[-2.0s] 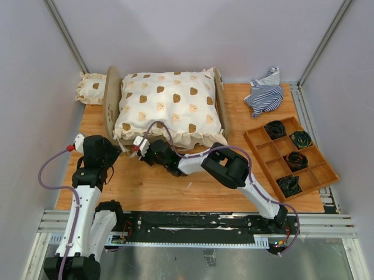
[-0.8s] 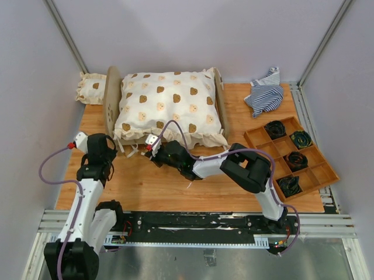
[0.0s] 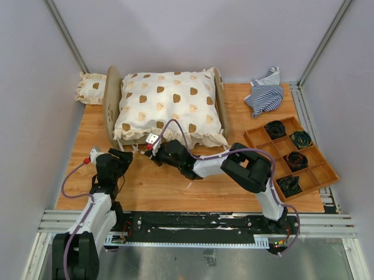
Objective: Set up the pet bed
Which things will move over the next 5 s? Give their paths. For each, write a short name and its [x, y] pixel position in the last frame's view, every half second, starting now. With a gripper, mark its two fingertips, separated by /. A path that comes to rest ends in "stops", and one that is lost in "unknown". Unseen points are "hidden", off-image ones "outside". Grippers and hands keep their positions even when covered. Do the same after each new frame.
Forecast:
robot's left gripper: [125, 161]/[130, 152] [122, 154]/[122, 154] [106, 152]/[106, 152] [111, 140]/[111, 140] [122, 147]/[122, 147] [114, 156]/[122, 150] [126, 153]/[133, 145] [133, 149]/[138, 141] [138, 147]/[138, 147] [132, 140]/[132, 140] [130, 140]/[130, 140]
robot's right gripper: [145, 154]/[145, 153] [146, 152]/[146, 152] [147, 143]/[147, 143] [146, 142]/[146, 142] [146, 141]/[146, 140] [147, 140]/[147, 140] [140, 147]/[140, 146] [136, 153]/[136, 153] [136, 156]/[136, 155] [141, 170]/[137, 164] [139, 174]/[132, 172]

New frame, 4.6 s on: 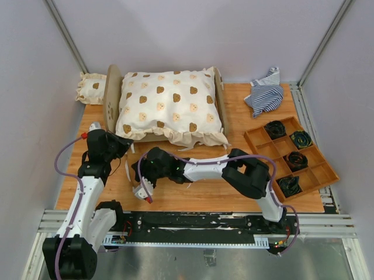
robot's left gripper: [132, 140]/[132, 140] [129, 139]/[129, 139] [129, 138]/[129, 138] [126, 137]/[126, 137] [123, 139]/[123, 139] [124, 164]/[127, 159] [116, 150]/[118, 146] [122, 149]/[127, 143] [131, 149]/[131, 148] [129, 145]/[129, 145] [129, 146]/[129, 146]
robot's right gripper: [138, 172]/[132, 167] [138, 176]/[132, 176] [131, 182]/[126, 182] [127, 188]/[126, 188] [135, 180]/[135, 180] [134, 146]/[134, 145] [135, 147]/[135, 147] [134, 151]/[134, 151] [134, 152]/[134, 152] [134, 158]/[135, 151] [130, 148]/[131, 144]

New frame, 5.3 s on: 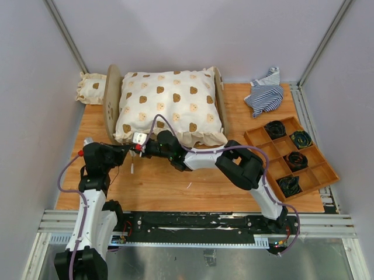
robot's left gripper: [129, 146]/[129, 146] [116, 148]/[118, 144] [117, 148]/[120, 145] [119, 147]/[123, 142] [122, 147]/[126, 142] [120, 145]/[120, 145] [123, 148]/[123, 148] [116, 147]/[119, 144] [117, 142]/[120, 139] [118, 144]/[121, 141] [119, 146]/[123, 143]
robot's right gripper: [130, 149]/[130, 146] [134, 147]/[134, 146] [134, 145]/[134, 145] [134, 146]/[134, 146] [133, 146]/[133, 146] [133, 146]/[133, 146] [131, 147]/[131, 147] [137, 153]/[137, 153] [134, 150]/[134, 149] stops

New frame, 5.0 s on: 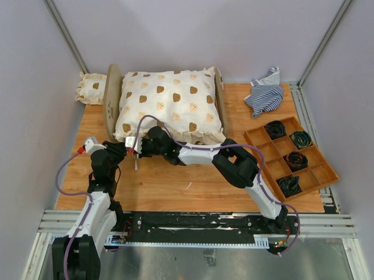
robot's left gripper: [119, 146]/[123, 143] [121, 143]/[124, 140] [122, 140]/[122, 140] [124, 146]/[125, 145] [124, 148]/[124, 148] [120, 142]/[124, 139] [127, 148]/[133, 144] [131, 146]/[135, 143] [131, 145]/[131, 145] [131, 144]/[131, 144] [124, 148]/[126, 145]
robot's right gripper: [134, 150]/[134, 149] [133, 149]/[133, 149] [133, 147]/[133, 147] [128, 143]/[128, 143] [127, 142]/[127, 142] [134, 151]/[134, 151] [134, 149]/[134, 149] [133, 150]/[134, 149] [135, 154]/[136, 150] [131, 150]/[132, 146] [135, 152]/[136, 151]

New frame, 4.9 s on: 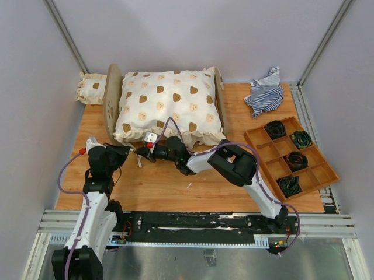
robot's left gripper: [127, 147]/[128, 146] [119, 147]/[123, 143] [120, 142]/[124, 138] [122, 142]/[122, 142] [124, 146]/[124, 146] [125, 148]/[125, 148] [126, 150]/[126, 150] [126, 146]/[126, 146] [126, 146]/[126, 146] [115, 150]/[118, 143] [112, 157]/[114, 148]
robot's right gripper: [135, 151]/[135, 151] [138, 153]/[138, 153] [138, 153]/[138, 153] [136, 150]/[136, 150] [136, 144]/[136, 144] [135, 145]/[135, 144] [136, 144]/[136, 144] [142, 144]/[142, 144] [134, 146]/[134, 146] [130, 146]/[130, 146] [127, 147]/[127, 147]

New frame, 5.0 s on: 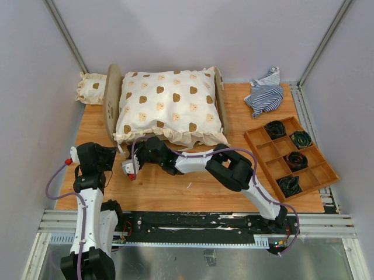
robot's left gripper: [113, 157]/[115, 148] [118, 156]/[118, 149] [116, 160]/[115, 152] [118, 156]/[117, 149] [121, 157]/[120, 152] [119, 152]/[119, 151] [120, 150]/[120, 150] [120, 150]/[120, 150] [120, 148]/[120, 148] [119, 146]/[119, 146] [118, 145]/[118, 145]
robot's right gripper: [127, 148]/[127, 148] [127, 150]/[127, 149] [127, 150]/[127, 149] [127, 150]/[127, 150] [127, 150]/[127, 150] [130, 152]/[129, 147] [140, 158]/[142, 152] [140, 156]/[143, 153] [132, 160]/[137, 157] [128, 161]/[133, 159] [126, 164]/[130, 162]

